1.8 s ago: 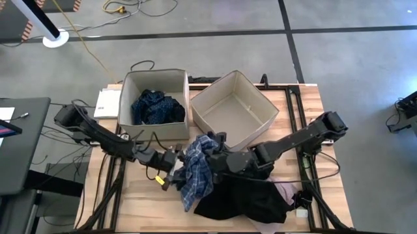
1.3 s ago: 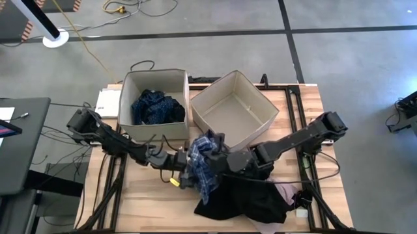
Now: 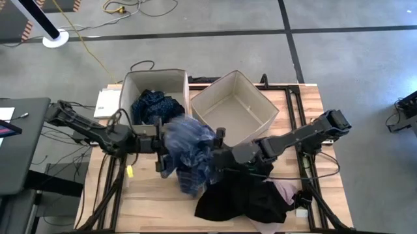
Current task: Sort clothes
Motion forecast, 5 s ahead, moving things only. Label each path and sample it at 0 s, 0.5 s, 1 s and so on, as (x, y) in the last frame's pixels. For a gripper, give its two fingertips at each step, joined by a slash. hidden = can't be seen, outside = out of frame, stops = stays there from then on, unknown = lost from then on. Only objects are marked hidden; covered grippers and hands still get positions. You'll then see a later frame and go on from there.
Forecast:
blue plaid shirt: (190, 154) (179, 151) (174, 148) (169, 127) (172, 113) (180, 114) (187, 121) (188, 124) (188, 124) (185, 122) (183, 120)
white sock with tag: hidden hidden (201, 170) (192, 186) (186, 186) (185, 183) stops
robot's left gripper: (185, 142)/(185, 142) (185, 140)/(185, 141) (182, 130)/(182, 130) (167, 105)/(168, 105) (157, 85)/(157, 86) (156, 86)/(156, 87) (158, 95)/(158, 95) (156, 101)/(156, 102) (155, 100)/(157, 106) (155, 94)/(160, 104) (148, 94)/(152, 104)
robot's right gripper: (196, 158)/(197, 144) (181, 153)/(181, 138) (172, 148)/(172, 147) (165, 116)/(165, 116) (167, 80)/(167, 80) (160, 82)/(160, 81) (170, 98)/(170, 94) (187, 107)/(188, 97) (201, 128)/(201, 117) (200, 121)/(201, 111) (196, 116)/(196, 115)

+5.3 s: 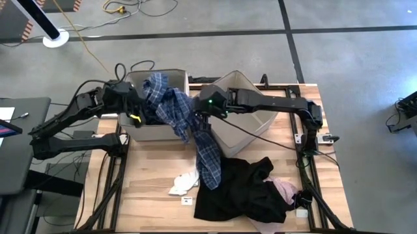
blue plaid shirt: (182, 122) (180, 116) (176, 113) (171, 116) (175, 118) (177, 121) (171, 121) (167, 115) (163, 116) (164, 119) (164, 120)
robot's left gripper: (150, 100)/(153, 110) (155, 99)/(158, 110) (142, 95)/(148, 108) (136, 90)/(142, 104) (162, 101)/(164, 116) (178, 100)/(179, 115) (180, 102)/(180, 103) (148, 80)/(148, 80) (142, 91)/(142, 91) (151, 100)/(153, 106) (161, 109)/(163, 114)
robot's right gripper: (191, 112)/(191, 111) (176, 90)/(176, 90) (174, 91)/(174, 91) (174, 91)/(174, 91) (173, 92)/(173, 92) (174, 94)/(174, 94) (177, 100)/(177, 99) (187, 110)/(187, 104) (188, 128)/(187, 117) (188, 137)/(187, 127) (196, 147)/(194, 137)

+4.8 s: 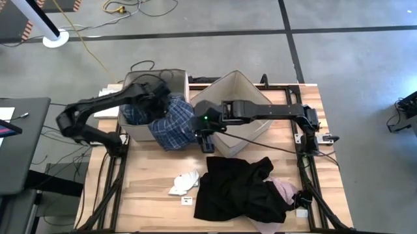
blue plaid shirt: (164, 120) (165, 119) (165, 118) (165, 116) (163, 116) (163, 116) (164, 116) (164, 113) (164, 110) stops
robot's left gripper: (159, 106)/(160, 111) (162, 111)/(163, 115) (162, 110)/(163, 115) (156, 94)/(158, 99) (147, 104)/(148, 112) (156, 114)/(156, 126) (158, 121)/(158, 122) (158, 104)/(158, 104) (154, 84)/(154, 85) (147, 92)/(147, 92) (145, 95)/(147, 100)
robot's right gripper: (190, 144)/(189, 133) (201, 142)/(200, 132) (198, 130)/(198, 122) (195, 124)/(195, 123) (184, 119)/(184, 119) (178, 113)/(178, 113) (178, 112)/(178, 112) (172, 108)/(172, 108) (169, 93)/(169, 93) (176, 101)/(176, 98) (186, 116)/(185, 112)

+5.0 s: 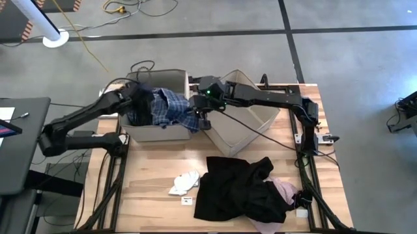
blue plaid shirt: (166, 109) (165, 109) (164, 110) (162, 108) (159, 107) (158, 108) stops
robot's left gripper: (145, 95)/(147, 100) (153, 87)/(157, 99) (173, 92)/(173, 104) (173, 96)/(173, 96) (144, 88)/(144, 88) (148, 103)/(148, 103) (151, 111)/(151, 112) (148, 104)/(148, 108) (134, 91)/(136, 96) (137, 121)/(136, 127) (146, 136)/(145, 141)
robot's right gripper: (186, 116)/(185, 112) (185, 116)/(185, 112) (184, 122)/(183, 118) (185, 123)/(185, 119) (188, 129)/(187, 125) (197, 147)/(196, 143) (204, 168)/(202, 164) (207, 176)/(205, 172) (209, 175)/(207, 172) stops

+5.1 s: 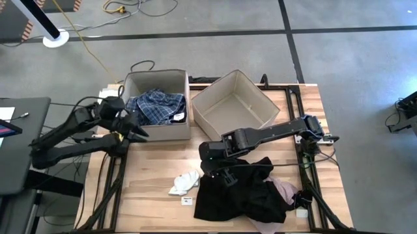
robot's left gripper: (149, 137)/(148, 142) (162, 149)/(160, 154) (171, 165)/(169, 171) (179, 176)/(177, 181) (183, 181)/(182, 184) (184, 182)/(184, 182) (181, 174)/(181, 174) (178, 171)/(178, 171) (177, 174)/(177, 174) (176, 177)/(176, 177) (179, 166)/(179, 166)
robot's right gripper: (211, 177)/(209, 174) (211, 177)/(209, 174) (211, 177)/(209, 174) (211, 178)/(209, 174) (212, 179)/(209, 175) (212, 179)/(210, 176) (209, 182)/(207, 179) (201, 181)/(198, 175) (189, 185)/(184, 171) (184, 184)/(179, 170) (182, 180)/(182, 180)

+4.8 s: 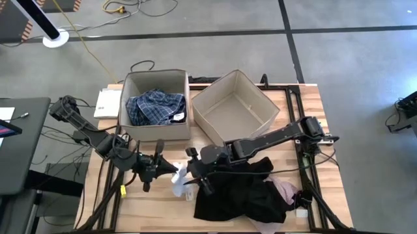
white sock with tag: (181, 180) (179, 177) (189, 147) (202, 111) (212, 110) (235, 90) (241, 119) (242, 125) (242, 125) (242, 127) (243, 129)
robot's left gripper: (178, 170)/(178, 170) (179, 158)/(179, 160) (172, 144)/(172, 153) (168, 147)/(168, 156) (168, 149)/(168, 158) stops
robot's right gripper: (184, 184)/(180, 176) (181, 179)/(181, 179) (185, 157)/(184, 157) (203, 108)/(203, 108) (214, 98)/(214, 98) (234, 89)/(234, 89) (239, 116)/(239, 116) (238, 128)/(239, 126) (233, 132)/(234, 122) (232, 146)/(231, 137) (233, 143)/(233, 142)

